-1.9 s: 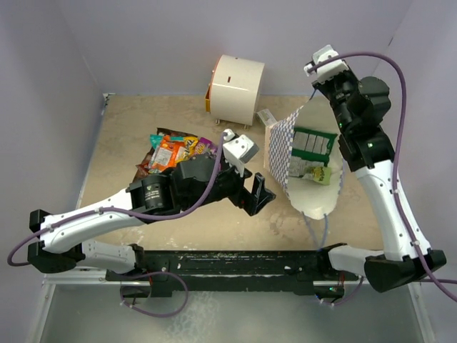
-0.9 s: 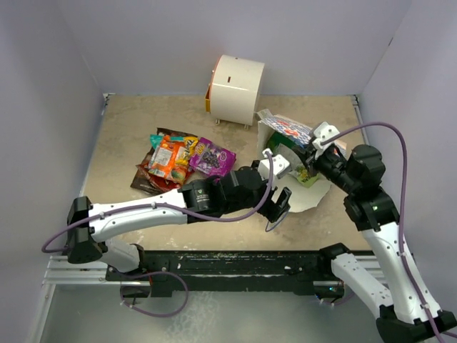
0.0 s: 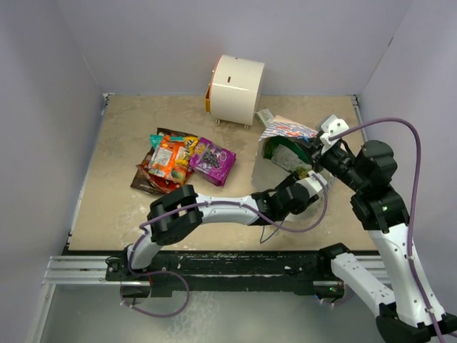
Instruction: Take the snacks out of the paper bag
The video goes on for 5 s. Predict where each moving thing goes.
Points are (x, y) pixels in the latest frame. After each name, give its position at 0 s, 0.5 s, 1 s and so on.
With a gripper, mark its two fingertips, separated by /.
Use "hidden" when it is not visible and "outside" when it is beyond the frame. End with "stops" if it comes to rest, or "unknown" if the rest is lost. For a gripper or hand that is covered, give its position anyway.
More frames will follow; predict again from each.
blue checkered paper bag: (294, 168) (296, 174) (296, 175) (296, 176) (297, 176) (298, 174) (297, 174) (297, 177) stops
small light-green snack packet: (306, 174) hidden hidden (306, 187) (300, 190) (275, 177) hidden hidden (180, 141) (180, 149) (181, 149)
large green and white snack bag: (288, 154) (286, 157) (286, 159) (287, 160) (290, 162) (292, 162) (292, 160) (292, 163) stops
robot's left gripper: (291, 183)/(303, 196) (289, 165)/(308, 180) (290, 174)/(309, 188) (292, 183)/(301, 190) (292, 190)/(297, 194) (276, 187)/(281, 191) (196, 143)/(202, 144) (163, 140)/(167, 139) (172, 143)/(176, 142) (172, 148)/(180, 147) (162, 146)/(182, 144)
robot's right gripper: (296, 140)/(296, 140) (298, 139)/(298, 139) (298, 137)/(298, 137) (300, 135)/(300, 135) (302, 134)/(302, 134) (305, 132)/(305, 132) stops

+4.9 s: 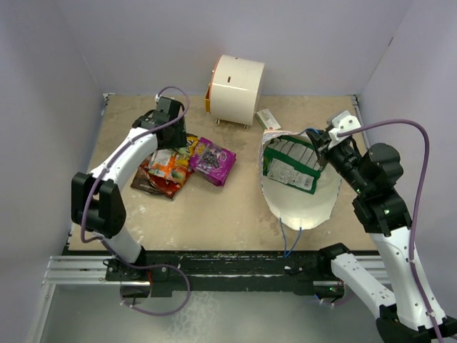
large green and white snack bag: (293, 164) (293, 163) (293, 165) (293, 167) (293, 169) (293, 170) (293, 171) (293, 171) (297, 175) (301, 177) (301, 176)
robot's left gripper: (163, 147)/(182, 145) (185, 144)/(207, 142) (270, 178)/(286, 194) (292, 186)/(296, 191) (272, 171)/(281, 180) (264, 164)/(280, 179) (261, 157)/(276, 172) (263, 160)/(278, 174) (269, 170)/(273, 174) (272, 175)/(272, 175) (284, 174)/(284, 174)
robot's right gripper: (307, 130)/(307, 130) (304, 127)/(304, 127) (303, 128)/(303, 128) (303, 127)/(303, 127) (303, 130)/(303, 130) (302, 131)/(302, 131) (302, 132)/(302, 132) (301, 134)/(301, 134) (301, 134)/(301, 134) (304, 132)/(304, 132) (322, 111)/(322, 111)

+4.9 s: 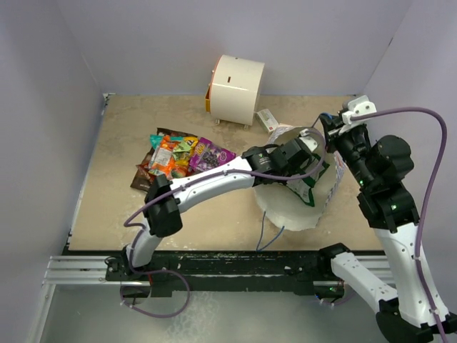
blue checkered paper bag: (300, 177) (308, 179) (314, 172) (323, 157) (311, 182) (299, 203) (296, 205) (296, 205) (297, 205) (296, 205) (280, 213)
large green and white snack bag: (301, 175) (301, 183) (277, 151) (238, 138) (208, 131) (184, 131) (174, 136) (167, 136) stops
robot's left gripper: (282, 171)/(283, 172) (277, 175)/(278, 175) (244, 140)/(245, 140) (206, 124)/(206, 124) (166, 120)/(167, 120) (168, 134)/(169, 134) (154, 137)/(154, 136) (154, 140)/(155, 140) (156, 140)/(156, 140) (157, 141)/(158, 140) (161, 140)/(161, 140)
robot's right gripper: (320, 114)/(320, 114) (326, 109)/(326, 109) (339, 109)/(339, 109) (335, 105)/(345, 102) (344, 94)/(380, 92) (324, 103)/(352, 97) (264, 157)/(281, 142) (239, 234)/(248, 213) (250, 261)/(266, 247) (257, 245)/(266, 240) (269, 208)/(269, 208)

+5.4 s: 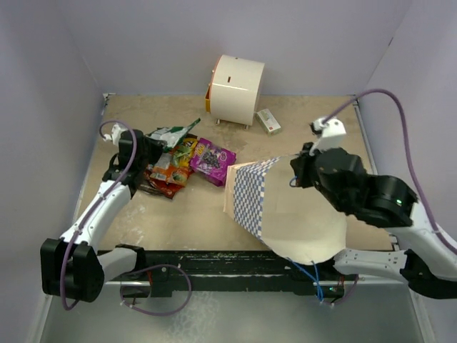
blue checkered paper bag: (286, 207) (281, 172) (281, 159) (279, 167) (272, 176) (291, 191) (297, 177) (301, 163) (303, 157) stops
small light-green snack packet: (182, 152) (177, 194) (175, 217) stops
large green and white snack bag: (171, 137) (170, 143) (170, 147) stops
robot's left gripper: (164, 142)/(164, 142) (163, 160)/(164, 158) (164, 175)/(169, 163) (161, 183)/(171, 161) (152, 178)/(166, 157) (145, 169)/(162, 150) (145, 168)/(163, 150) (146, 169)/(166, 152) (146, 173)/(166, 158) (148, 170)/(169, 156) (141, 145)/(165, 136)
robot's right gripper: (290, 160)/(290, 160) (282, 131)/(282, 131) (281, 118)/(281, 118) (274, 123)/(274, 123) (286, 137)/(286, 137) (294, 152)/(294, 152) (296, 145)/(296, 145) (296, 122)/(297, 122) (295, 116)/(314, 115) (302, 105)/(328, 104) (310, 98)/(341, 99)

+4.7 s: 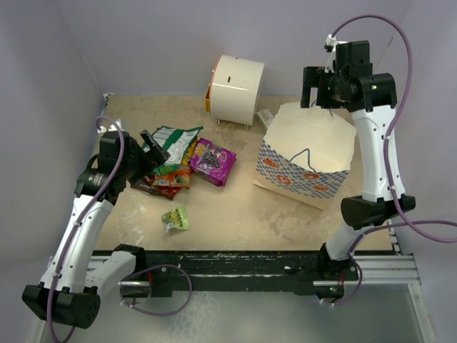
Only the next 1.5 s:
robot's left gripper: (148, 169)/(168, 154) (136, 124)/(163, 120) (97, 80)/(134, 83) unknown
robot's right gripper: (304, 103)/(333, 102) (318, 103)/(350, 103) (349, 125)/(383, 127) unknown

